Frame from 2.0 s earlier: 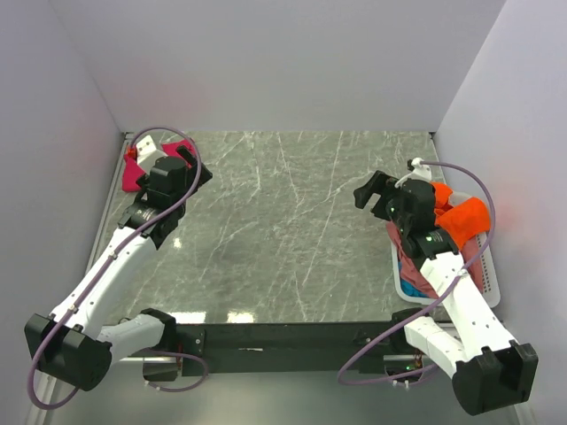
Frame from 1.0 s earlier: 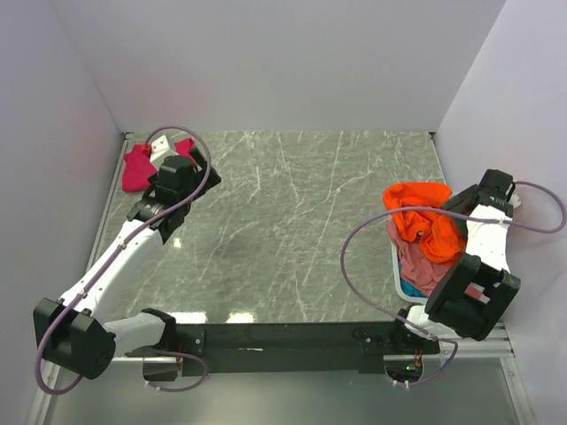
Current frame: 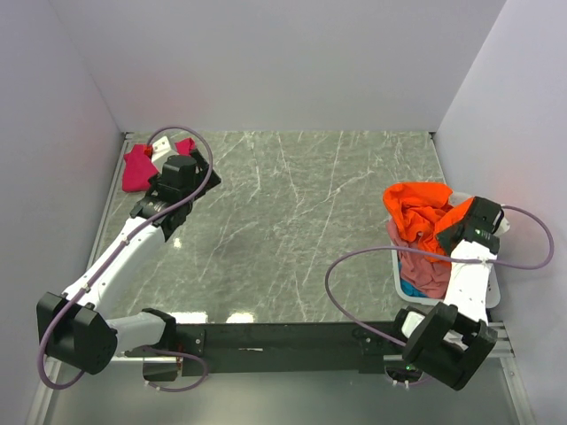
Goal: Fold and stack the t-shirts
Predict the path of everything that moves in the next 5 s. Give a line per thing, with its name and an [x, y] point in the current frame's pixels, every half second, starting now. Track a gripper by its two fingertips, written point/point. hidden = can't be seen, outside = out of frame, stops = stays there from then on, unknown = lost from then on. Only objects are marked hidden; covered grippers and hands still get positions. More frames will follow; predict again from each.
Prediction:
orange t-shirt: [431, 218] [442, 208] [414, 169] [328, 177] [323, 205] [324, 210] [326, 211] [303, 171] [293, 172] [279, 164] [281, 107]
robot's left gripper: [185, 188]/[212, 172] [185, 188]/[211, 171] [186, 191]/[212, 173] [176, 210]/[200, 188] [200, 209]/[224, 191] [250, 198]/[271, 186] [273, 192]/[273, 192] [241, 123]/[241, 123] [157, 80]/[157, 80] [182, 38]/[182, 38] [168, 54]/[168, 54]
robot's right gripper: [442, 243]/[442, 243] [504, 166]/[504, 166] [398, 56]/[398, 56] [289, 69]/[289, 69] [330, 191]/[330, 191] [342, 203]/[342, 203] [353, 199]/[353, 199] [376, 147]/[376, 147] [424, 113]/[424, 113] [371, 65]/[371, 65] [369, 71]/[369, 71]

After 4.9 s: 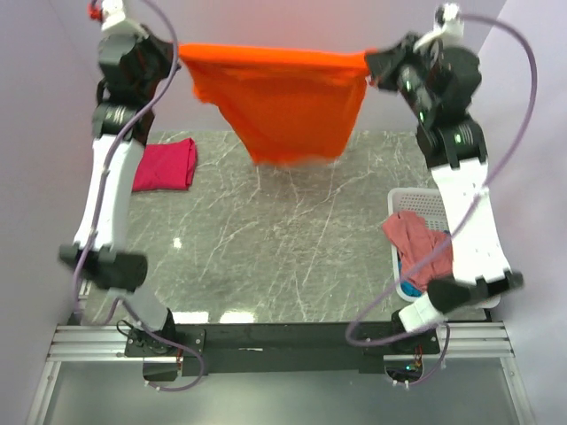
orange t-shirt: [282, 97] [275, 171] [278, 214] [278, 214] [277, 208] [273, 212] [269, 218] [269, 218] [269, 219] [268, 225] [270, 228]
robot's left gripper: [171, 44]/[171, 44] [188, 199]/[188, 199] [166, 225]/[186, 200] [196, 228]/[218, 209] [198, 223]/[221, 208] [213, 174]/[236, 164] [203, 166]/[229, 155] [216, 207]/[241, 196] [215, 208]/[239, 197] [203, 203]/[228, 194] [193, 201]/[218, 190]
robot's right gripper: [368, 53]/[368, 53] [338, 213]/[338, 213] [324, 210]/[344, 217] [295, 149]/[316, 153] [310, 207]/[331, 212] [267, 287]/[288, 282] [259, 204]/[281, 202] [309, 153]/[331, 160] [320, 190]/[342, 198] [311, 261]/[337, 268] [304, 178]/[331, 187]

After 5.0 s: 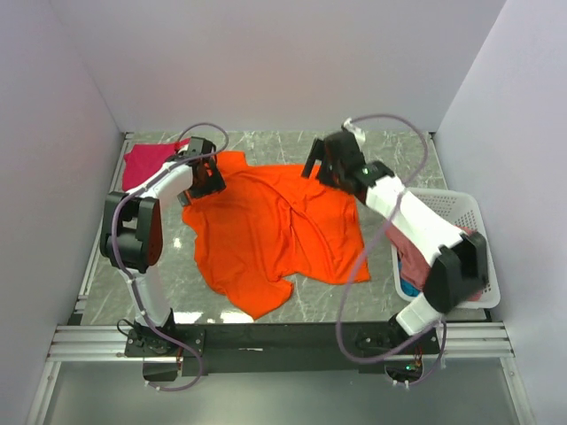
orange t-shirt: [270, 228] [270, 228] [270, 219] [270, 214] [270, 212] [270, 212] [271, 211] [274, 207] [277, 204] stops
robot's left gripper: [192, 203]/[217, 192] [194, 205]/[219, 194] [199, 180]/[224, 173] [204, 171]/[228, 164] [207, 167]/[230, 158] [212, 161]/[236, 151] [215, 170]/[238, 161] [218, 165]/[241, 156] [221, 155]/[243, 146] [199, 187]/[224, 171] [197, 273]/[215, 255]
robot's right gripper: [305, 172]/[332, 182] [313, 182]/[337, 187] [330, 178]/[353, 186] [348, 171]/[369, 181] [349, 161]/[370, 171] [334, 162]/[356, 168] [340, 173]/[358, 177] [350, 168]/[369, 173] [355, 153]/[376, 158] [332, 148]/[358, 154] [327, 226]/[353, 233]

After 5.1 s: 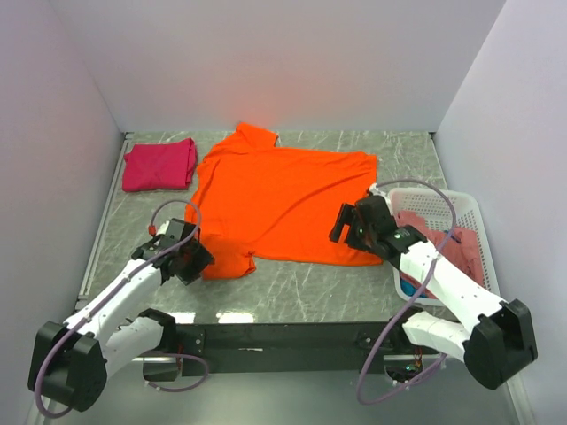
orange t-shirt: [277, 204] [277, 204] [276, 205] [275, 206] [275, 206] [275, 206] [275, 204] [277, 197] [278, 190] stops
white laundry basket: [443, 248] [443, 248] [445, 248] [454, 247] stops
dusty pink t-shirt: [437, 257] [437, 257] [440, 256] [449, 255] stops
robot's left gripper: [199, 274]/[213, 262] [204, 277]/[204, 277] [199, 281]/[199, 281] [196, 280]/[196, 280] [197, 280]/[197, 280] [197, 279]/[197, 279] [202, 259]/[202, 259] [213, 218]/[213, 218] [207, 187]/[207, 187] [207, 166]/[207, 166] [203, 178]/[223, 160]
robot's right gripper: [331, 235]/[356, 243] [342, 249]/[367, 259] [347, 257]/[371, 270] [357, 253]/[378, 268] [362, 257]/[374, 267] [371, 267]/[371, 267] [370, 258]/[370, 258] [370, 230]/[370, 230] [369, 205]/[369, 205] [370, 196]/[370, 196] [355, 180]/[376, 191]

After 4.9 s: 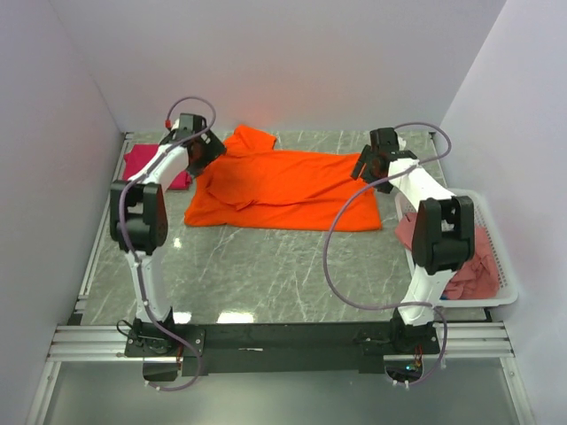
robot's left gripper: [204, 171]/[223, 154] [218, 199]/[239, 182] [225, 197]/[245, 181] [238, 153]/[256, 137] [225, 174]/[247, 159] [239, 190]/[260, 176] [255, 163]/[275, 151] [235, 179]/[257, 167] [240, 188]/[262, 176] [253, 164]/[274, 151] [221, 172]/[243, 158]
robot's right gripper: [356, 179]/[377, 189] [339, 199]/[360, 208] [338, 207]/[358, 216] [338, 208]/[358, 217] [338, 206]/[359, 215] [338, 207]/[359, 215] [340, 206]/[360, 215] [341, 200]/[362, 209] [341, 200]/[362, 209] [342, 200]/[363, 209] [344, 192]/[365, 201]

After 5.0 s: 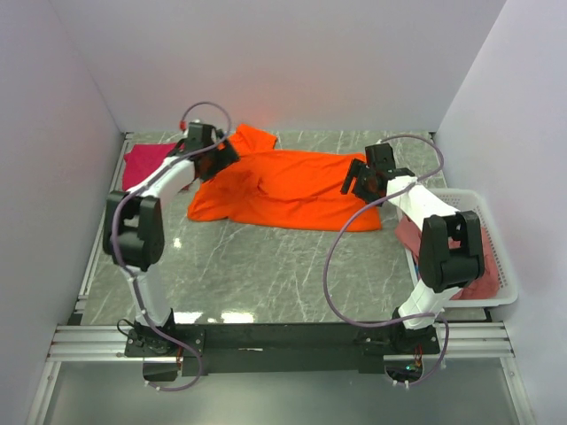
orange t-shirt: [282, 186] [279, 189] [270, 200] [267, 206] [267, 207] [268, 209] [268, 211] [270, 213] [272, 221] [273, 234] [274, 237]
robot's left gripper: [216, 174]/[238, 160] [205, 206]/[227, 191] [192, 246]/[213, 226] [188, 234]/[209, 214] [197, 227]/[218, 209] [200, 238]/[222, 220] [200, 214]/[223, 196] [204, 228]/[226, 210] [206, 251]/[229, 233] [205, 201]/[229, 183] [204, 157]/[226, 146]
robot's right gripper: [343, 192]/[365, 201] [342, 208]/[363, 217] [347, 239]/[369, 249] [331, 200]/[353, 209] [332, 218]/[352, 226] [343, 248]/[364, 258] [324, 192]/[345, 201] [323, 216]/[343, 225] [337, 244]/[357, 256] [340, 205]/[362, 216] [346, 180]/[368, 191]

